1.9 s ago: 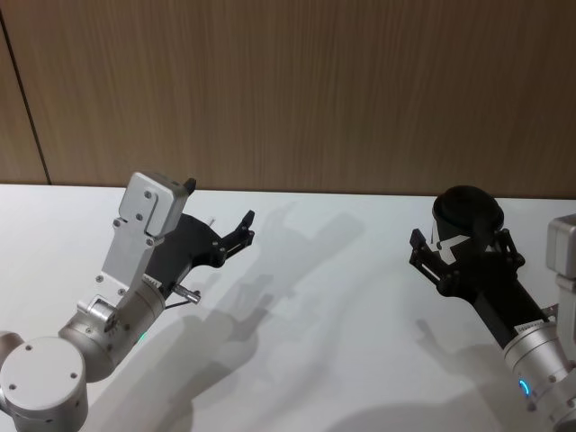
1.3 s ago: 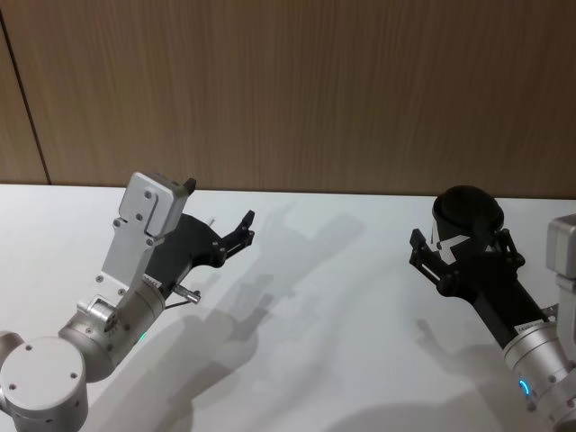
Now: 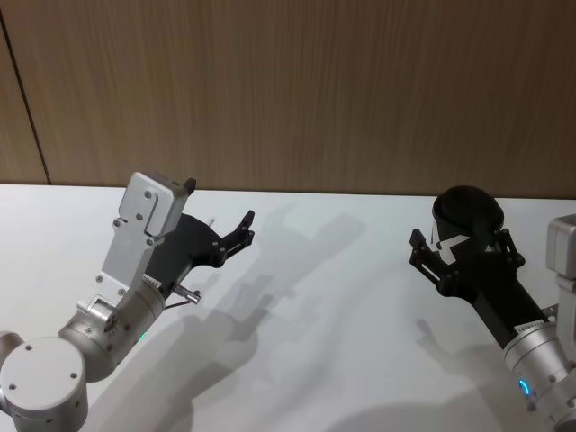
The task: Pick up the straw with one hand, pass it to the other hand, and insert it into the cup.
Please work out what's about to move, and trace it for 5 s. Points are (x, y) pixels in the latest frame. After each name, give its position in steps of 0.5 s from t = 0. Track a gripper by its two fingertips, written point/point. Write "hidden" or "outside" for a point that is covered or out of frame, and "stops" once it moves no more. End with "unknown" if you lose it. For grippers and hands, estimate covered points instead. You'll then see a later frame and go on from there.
robot's left gripper: (193, 181)/(250, 213) (193, 181)/(250, 213) (193, 181)/(250, 213) (193, 181)/(250, 213) (191, 184)/(248, 216) (176, 203)/(234, 231) (149, 224)/(210, 245) (138, 251)/(199, 267) (136, 282)/(195, 295) (121, 300)/(182, 310) (99, 293)/(164, 303)

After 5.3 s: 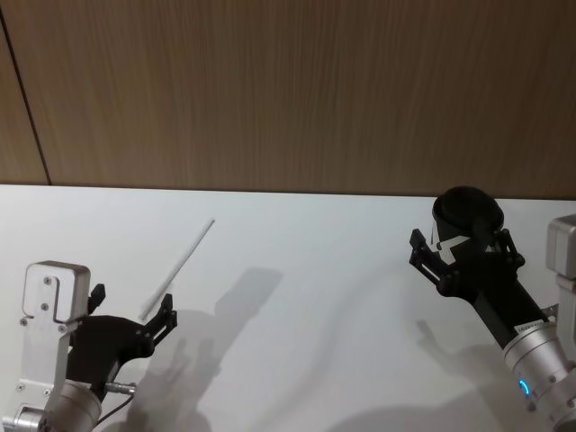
robot's left gripper: (102, 286)/(167, 297) (109, 280)/(174, 294) (112, 279)/(177, 292) (106, 279)/(171, 285) (103, 268)/(167, 277) (111, 272)/(171, 284) (112, 275)/(170, 287) (121, 273)/(176, 287) (127, 274)/(180, 288) (128, 280)/(181, 292) (130, 285)/(181, 296)

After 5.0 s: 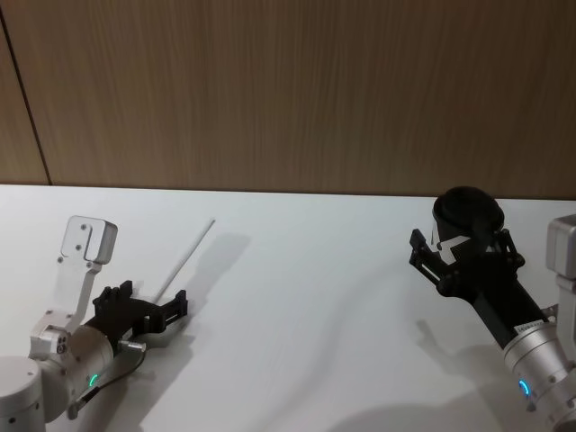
robot's left gripper: (130, 285)/(181, 296) (134, 287)/(178, 296) (137, 289)/(176, 296) (140, 290)/(174, 296) (143, 291)/(172, 296) (145, 292)/(169, 296) (148, 292)/(166, 296) (150, 293)/(163, 296) (151, 294)/(160, 296) stops

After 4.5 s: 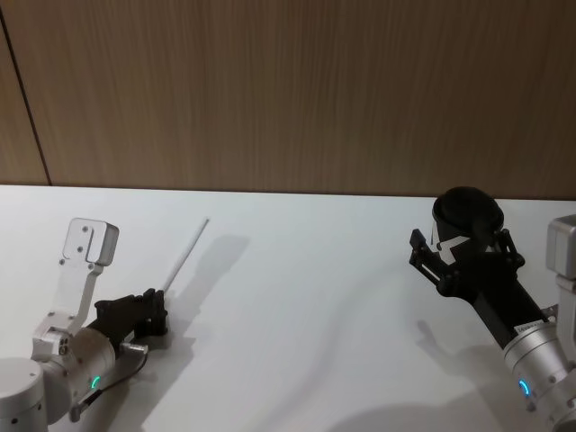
white straw: (176, 268) (176, 268) (176, 268) (176, 268) (176, 268) (182, 254) (190, 237) (221, 204) (261, 187) (287, 176) (299, 171)
robot's left gripper: (153, 295)/(158, 296) (154, 295)/(156, 296) (154, 295)/(156, 296) (154, 295)/(156, 296) (154, 295)/(156, 296) (154, 294)/(157, 294) (166, 267)/(168, 267) (192, 240)/(194, 241) (224, 224)/(226, 225) (246, 213)/(248, 214) (255, 208)/(257, 210)

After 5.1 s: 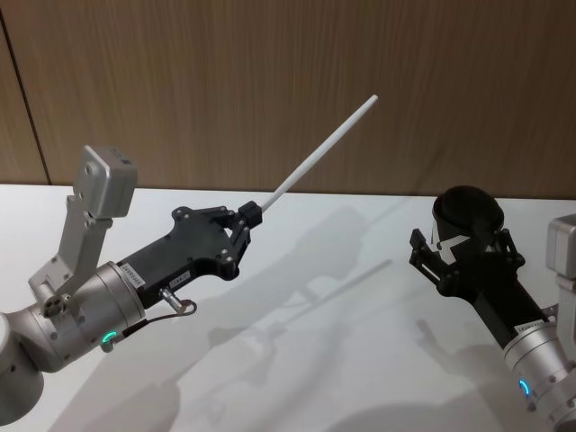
robot's right gripper: (416, 234)/(478, 220) (415, 231)/(477, 216) (411, 206)/(471, 191) (405, 183)/(459, 171) (397, 167)/(441, 165) (380, 150)/(416, 161) (355, 144)/(389, 160) (331, 141)/(365, 162) (309, 130)/(343, 154) (298, 123)/(332, 149) (298, 121)/(333, 147)

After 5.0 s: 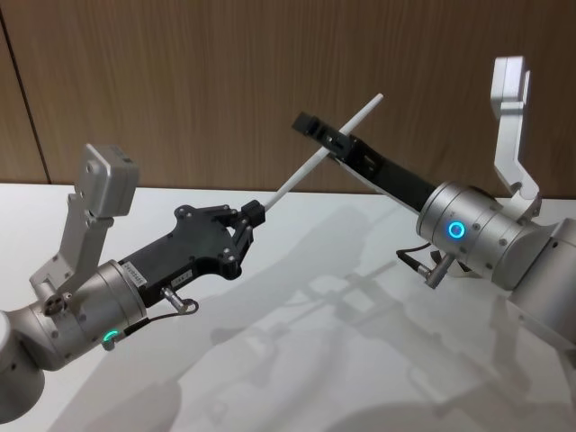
white straw: (306, 168) (306, 168) (308, 167) (310, 166) (308, 166) (305, 165) (313, 155) (339, 135) (370, 122) (399, 111) (423, 106)
robot's left gripper: (259, 207)/(261, 209) (259, 207)/(261, 209) (259, 207)/(261, 209) (259, 207)/(261, 209) (259, 207)/(261, 209) (257, 200)/(270, 212) (248, 190)/(283, 220) (241, 186)/(288, 227) stops
robot's right gripper: (298, 121)/(333, 147) (304, 125)/(327, 143) (315, 133)/(322, 138) (320, 136)/(321, 137) (320, 136)/(321, 137) (309, 138)/(311, 139) (314, 127)/(315, 128) (343, 106)/(345, 107) (373, 95)/(375, 95) (399, 83)/(401, 83) (425, 79)/(427, 79)

